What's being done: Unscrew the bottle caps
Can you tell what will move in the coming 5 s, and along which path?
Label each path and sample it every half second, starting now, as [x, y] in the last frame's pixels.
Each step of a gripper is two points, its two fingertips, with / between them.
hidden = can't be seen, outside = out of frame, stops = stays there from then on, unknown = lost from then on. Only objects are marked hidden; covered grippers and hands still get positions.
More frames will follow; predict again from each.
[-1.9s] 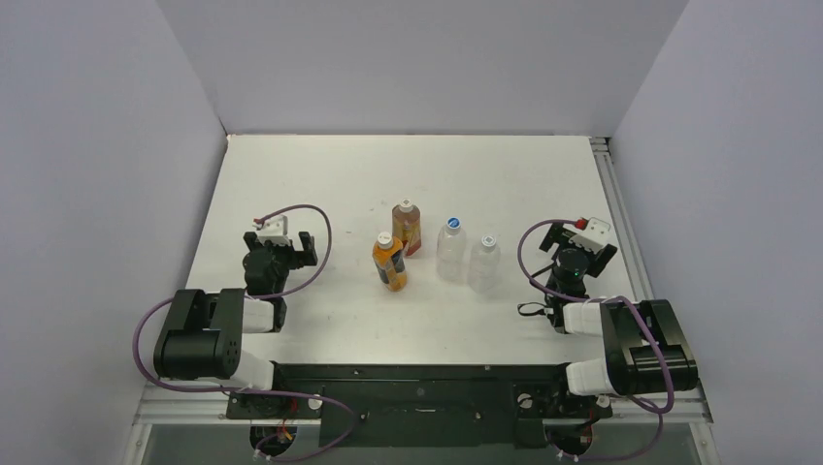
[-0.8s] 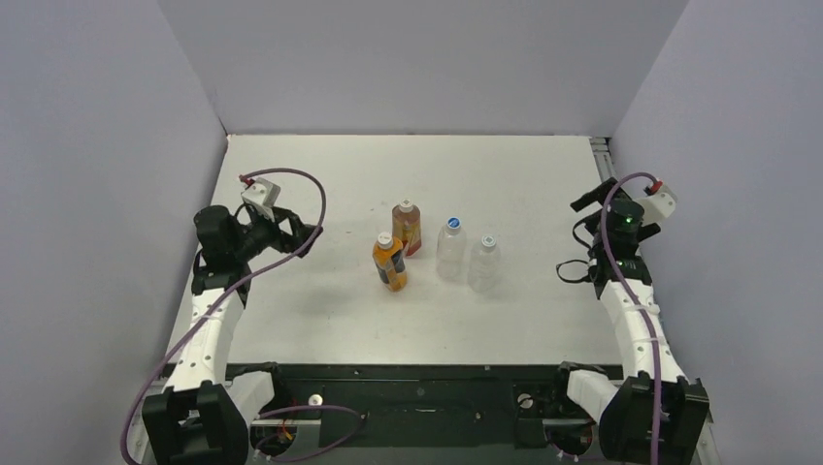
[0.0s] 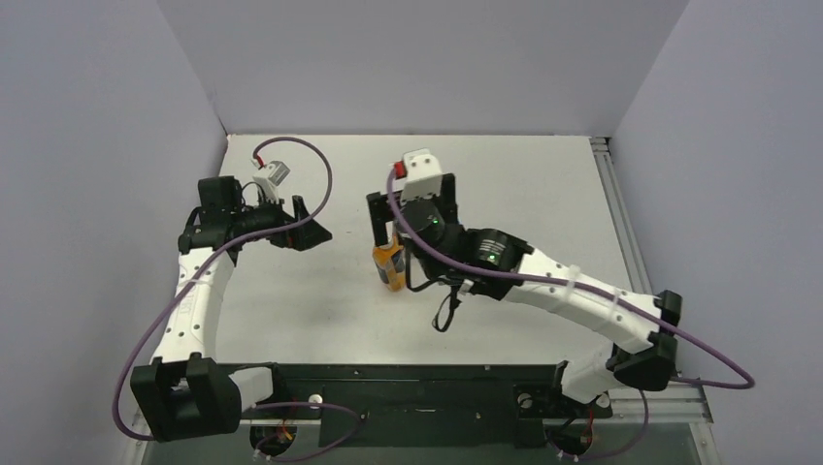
orange juice bottle: [390, 263] [390, 263] [390, 263] [385, 261] [385, 255] [385, 254] [383, 254] [377, 255] [363, 269] [350, 282] [342, 284]
white bottle cap: hidden hidden hidden hidden [379, 231] hidden hidden hidden hidden hidden [363, 253]
robot's left gripper: [307, 227]/[331, 235] [298, 235]/[324, 236] [294, 232]/[322, 235] [292, 229]/[321, 234] [306, 236]/[328, 254] [314, 238]/[335, 263] [314, 239]/[335, 260] [315, 242]/[336, 263] [330, 252]/[342, 284] [346, 261]/[347, 300] [351, 265]/[353, 302]
robot's right gripper: [381, 212]/[428, 198] [353, 240]/[390, 223] [363, 245]/[390, 233] [376, 247]/[387, 242] [386, 230]/[391, 228] [370, 238]/[404, 226] [370, 239]/[394, 231] [371, 235]/[385, 230] [366, 245]/[376, 235] [351, 267]/[358, 254] [348, 261]/[356, 248]

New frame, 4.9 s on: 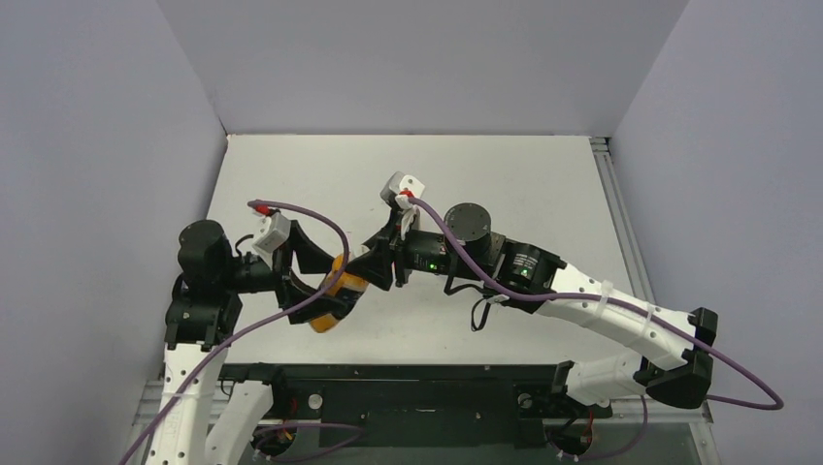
orange juice bottle: [339, 292] [351, 262] [360, 247] [359, 247] [358, 242] [360, 231] [359, 226] [361, 230] [365, 256] [367, 255] [360, 237]
white bottle cap: [363, 253] hidden [387, 211] hidden hidden hidden hidden hidden [382, 212] [382, 204] [374, 190]
robot's left gripper: [347, 268]/[347, 302] [361, 236]/[368, 277] [361, 254]/[365, 285] [362, 256]/[365, 277] [356, 240]/[364, 259] [359, 237]/[369, 255] [359, 234]/[369, 252] [360, 235]/[370, 252] [382, 271]/[381, 289] [381, 280]/[377, 298] [363, 236]/[371, 253]
robot's right gripper: [347, 264]/[354, 252] [367, 227]/[375, 216] [371, 222]/[378, 211] [371, 221]/[384, 202] [375, 187]/[406, 178] [367, 181]/[391, 177] [366, 179]/[388, 176] [369, 180]/[381, 178] [373, 208]/[379, 199] [368, 241]/[379, 208] [372, 187]/[401, 174]

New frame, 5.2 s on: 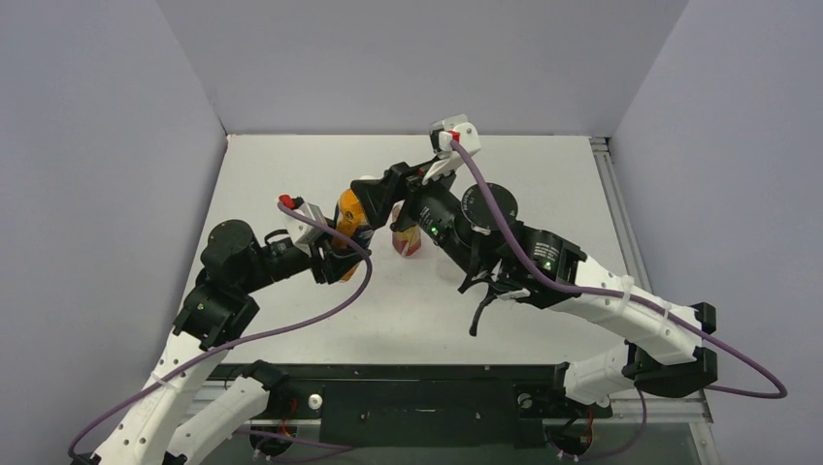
orange juice bottle: [352, 229] [352, 227] [357, 252] [362, 277] [366, 268] [360, 238] [354, 222] [353, 224] [366, 248] [372, 265] [362, 243]
white bottle cap: [366, 182] [365, 182] [375, 204] [384, 226] [386, 217] [375, 193] [369, 180] [369, 182] [383, 205] [390, 221] [378, 212]
robot's left gripper: [361, 232]/[370, 249] [359, 230]/[369, 246] [370, 246]/[377, 263] [378, 291]/[373, 310] [379, 286]/[375, 305] [363, 235]/[372, 251] [356, 221]/[367, 236] [356, 221]/[367, 237] [379, 249]/[383, 267] [387, 285]/[382, 304] [370, 242]/[377, 260]
robot's right gripper: [354, 183]/[383, 173] [357, 184]/[371, 179] [369, 186]/[381, 180] [381, 227]/[386, 214] [372, 236]/[389, 198] [366, 177]/[401, 159] [352, 185]/[382, 174] [359, 181]/[373, 176] [378, 202]/[387, 192] [382, 239]/[391, 217] [381, 188]/[414, 169]

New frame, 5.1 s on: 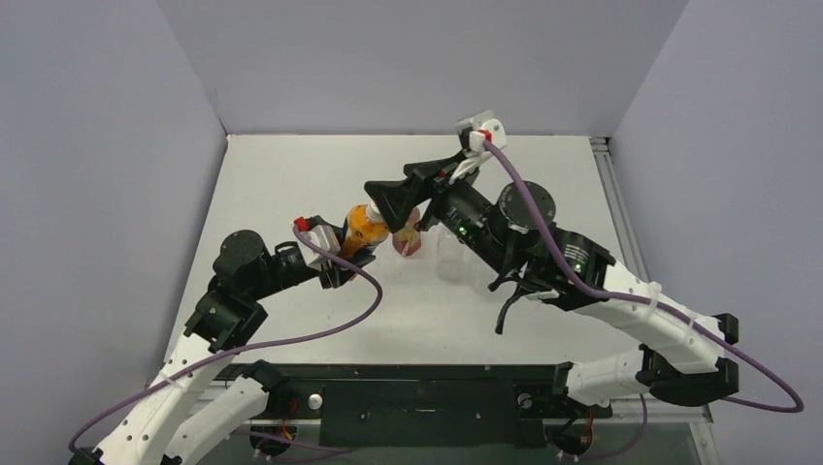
orange juice bottle: [359, 236] [353, 225] [352, 223] [358, 236] [367, 255] [366, 249] [361, 233] [357, 221] [354, 220] [368, 242] [369, 247]
white bottle cap: [374, 209] [366, 186] [367, 186] [376, 196] [386, 210] [385, 204] [379, 188] [373, 178] [371, 178] [385, 195] [388, 200]
robot's left gripper: [366, 236]/[374, 253] [357, 220]/[368, 236] [356, 219]/[368, 234] [364, 228]/[374, 244] [381, 258]/[384, 277] [384, 267]/[384, 286] [366, 226]/[375, 243] [361, 220]/[372, 236] [359, 220]/[370, 236] [378, 244]/[383, 262] [384, 270]/[383, 290]
robot's right gripper: [367, 185]/[402, 167] [347, 192]/[375, 180] [356, 186]/[371, 180] [367, 188]/[382, 182] [382, 207]/[391, 195] [368, 231]/[387, 196] [371, 182]/[413, 163] [350, 184]/[382, 172] [362, 175]/[377, 170] [375, 192]/[386, 183] [385, 222]/[391, 206]

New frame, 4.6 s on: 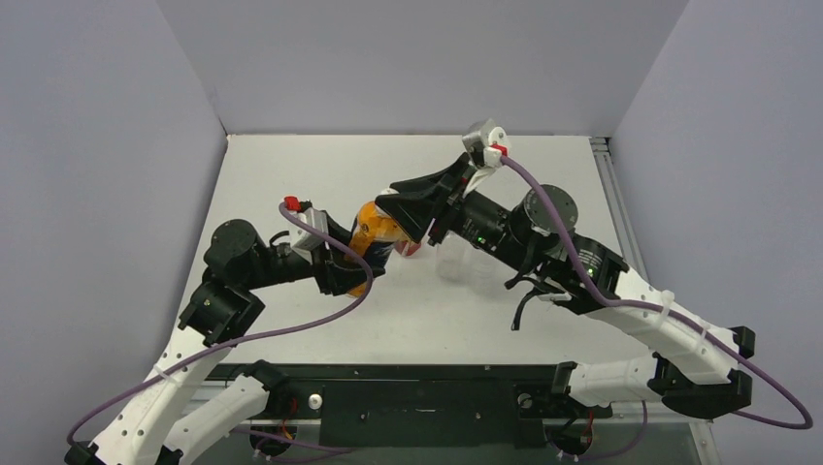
orange juice bottle: [370, 245] [369, 247] [364, 239] [356, 221] [352, 218] [358, 225] [363, 244] [364, 255] [363, 243] [365, 238] [368, 237]
white bottle cap: [387, 198] [388, 200] hidden hidden hidden hidden [382, 196] hidden [400, 373] stops
robot's left gripper: [380, 249]/[384, 267] [384, 268]/[383, 288] [372, 234]/[379, 251] [360, 220]/[370, 236] [358, 219]/[368, 235] [359, 219]/[369, 235] [375, 242]/[380, 260] [380, 262]/[381, 281] [372, 240]/[378, 258] [372, 240]/[379, 258] [366, 231]/[385, 272]
robot's right gripper: [378, 197]/[388, 187] [383, 222]/[392, 202] [368, 204]/[405, 175] [350, 173]/[389, 160] [355, 175]/[381, 167] [362, 179]/[377, 175] [367, 197]/[377, 186] [355, 218]/[375, 187] [365, 192]/[403, 165] [348, 204]/[371, 186] [354, 205]/[367, 195]

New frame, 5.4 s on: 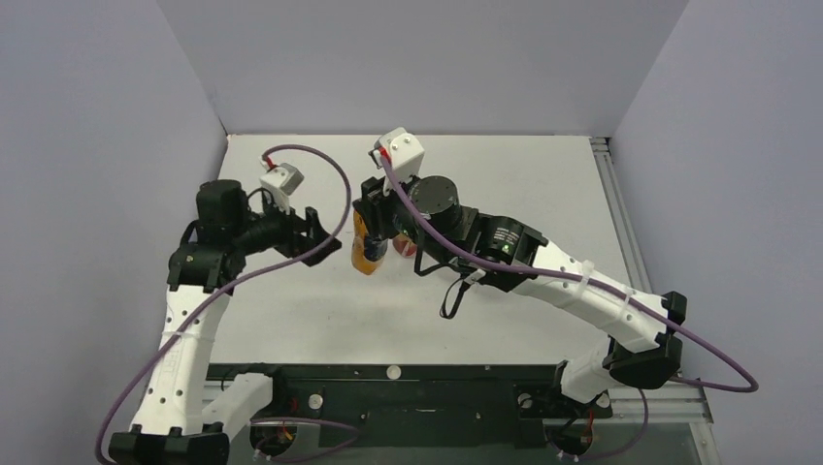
orange juice bottle: [370, 236] [355, 230] [351, 207] [347, 211] [345, 213] [349, 226] stops
robot's left gripper: [312, 226]/[341, 244] [282, 224]/[315, 233] [276, 216]/[311, 222] [268, 213]/[304, 217] [265, 214]/[301, 216] [260, 213]/[296, 211] [251, 212]/[288, 207] stops
robot's right gripper: [356, 203]/[370, 194] [341, 199]/[354, 192] [337, 176]/[349, 170] [331, 183]/[343, 177] [331, 185]/[343, 180] [335, 195]/[347, 190] [337, 196]/[349, 192] [336, 200]/[352, 194] [333, 210]/[358, 197] [326, 209]/[356, 192] [333, 187]/[369, 169]

